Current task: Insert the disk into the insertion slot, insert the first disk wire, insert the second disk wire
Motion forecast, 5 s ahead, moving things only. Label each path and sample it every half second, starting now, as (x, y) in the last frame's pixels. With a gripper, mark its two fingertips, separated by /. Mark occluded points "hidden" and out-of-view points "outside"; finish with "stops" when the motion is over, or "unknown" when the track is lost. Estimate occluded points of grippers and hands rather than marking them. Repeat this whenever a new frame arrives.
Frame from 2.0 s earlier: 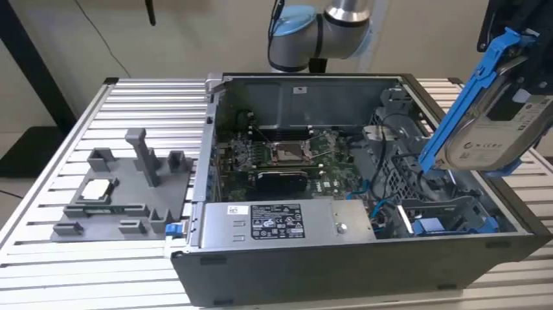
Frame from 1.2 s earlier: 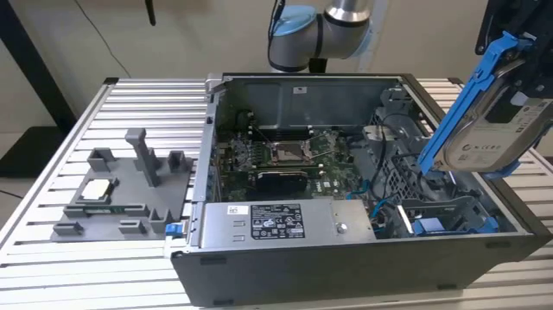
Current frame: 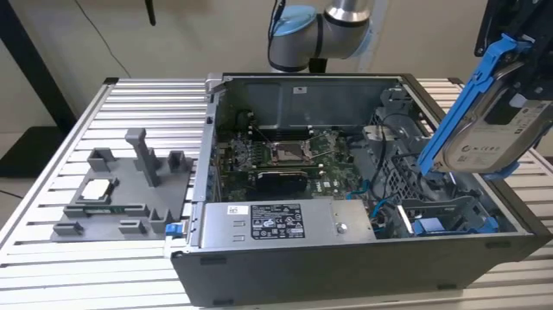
hard disk in blue caddy: (498, 116) (497, 118) (496, 120) (494, 120) (493, 122) (490, 124) (486, 130) (483, 135) (481, 138) (479, 143) (476, 148)
gripper: (480, 107)/(494, 120) (479, 109)/(493, 122) (478, 110)/(492, 124) (476, 111)/(490, 124) (474, 111)/(487, 124) (471, 115)/(484, 128) (467, 120)/(480, 134) (464, 125)/(476, 139) (462, 129)/(474, 142) (461, 132)/(472, 146) (460, 138)/(472, 151)

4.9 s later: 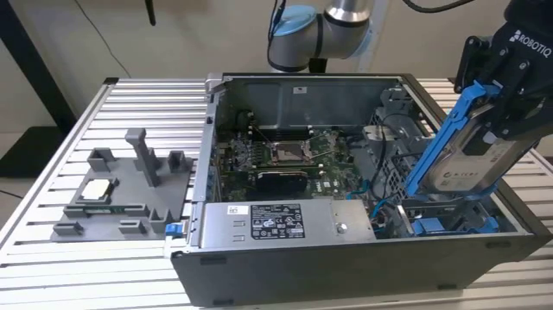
hard disk in blue caddy: (477, 147) (475, 153) (472, 159) (470, 164) (468, 168) (467, 170) (466, 173) (464, 177) (461, 182) (458, 186) (455, 189)
gripper: (460, 136)/(472, 150) (458, 143)/(470, 157) (458, 148)/(469, 162) (459, 153)/(471, 167) (458, 158)/(469, 173) (458, 159)/(469, 173) (456, 162)/(467, 176) (453, 167)/(464, 181) (450, 172)/(460, 186) (446, 177)/(456, 191) (445, 179)/(455, 193)

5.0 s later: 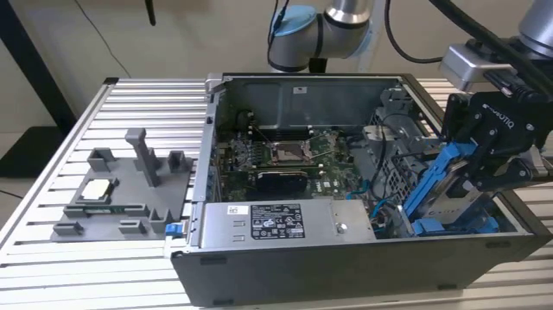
hard disk in blue caddy: (455, 189) (429, 226) stops
gripper: (445, 179)/(455, 193) (446, 173)/(459, 192) (453, 161)/(467, 180) (448, 156)/(461, 174) (435, 150)/(448, 167) (431, 147)/(443, 164) (429, 145)/(440, 162) (427, 145)/(438, 162) (425, 147)/(436, 163) (427, 151)/(432, 159) (428, 153)/(431, 159)

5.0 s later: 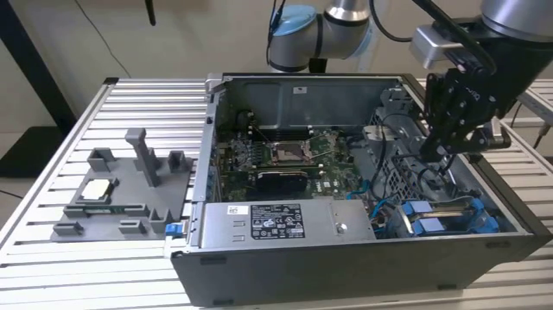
black disk cable: (414, 156) (416, 157) (417, 157) (419, 158) (421, 158) (422, 159) (423, 159) (426, 159) (429, 160) stops
gripper: (428, 153)/(431, 159) (430, 155)/(433, 160) (432, 156)/(435, 161) (436, 159)/(439, 164) (440, 161)/(443, 166) (441, 163)/(445, 168) (444, 164)/(447, 169) (450, 165)/(454, 170) (452, 168)/(456, 173) (453, 172)/(457, 177) (453, 176)/(456, 181)

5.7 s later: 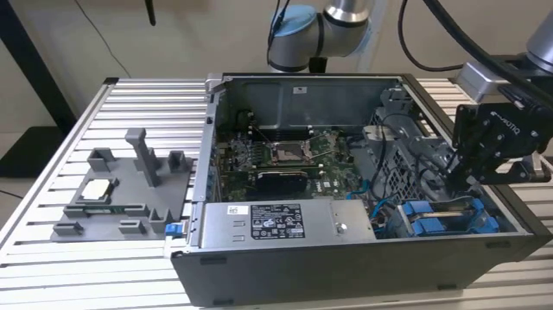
gripper: (455, 182)/(459, 187) (460, 189)/(463, 195) (460, 191)/(464, 197) (461, 193)/(465, 198) (461, 194)/(465, 199) (460, 194)/(464, 200) (460, 195)/(464, 201) (459, 196)/(463, 201) (459, 196)/(463, 202) stops

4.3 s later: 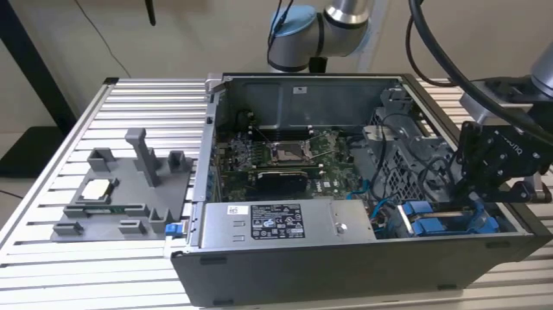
gripper: (459, 197)/(462, 203) (458, 199)/(462, 205) (457, 197)/(463, 207) (457, 196)/(463, 207) (460, 192)/(467, 202) (465, 186)/(472, 196) (470, 179)/(478, 189) (475, 172)/(483, 183) (478, 168)/(486, 179) (478, 168)/(486, 179) (483, 168)/(491, 178)

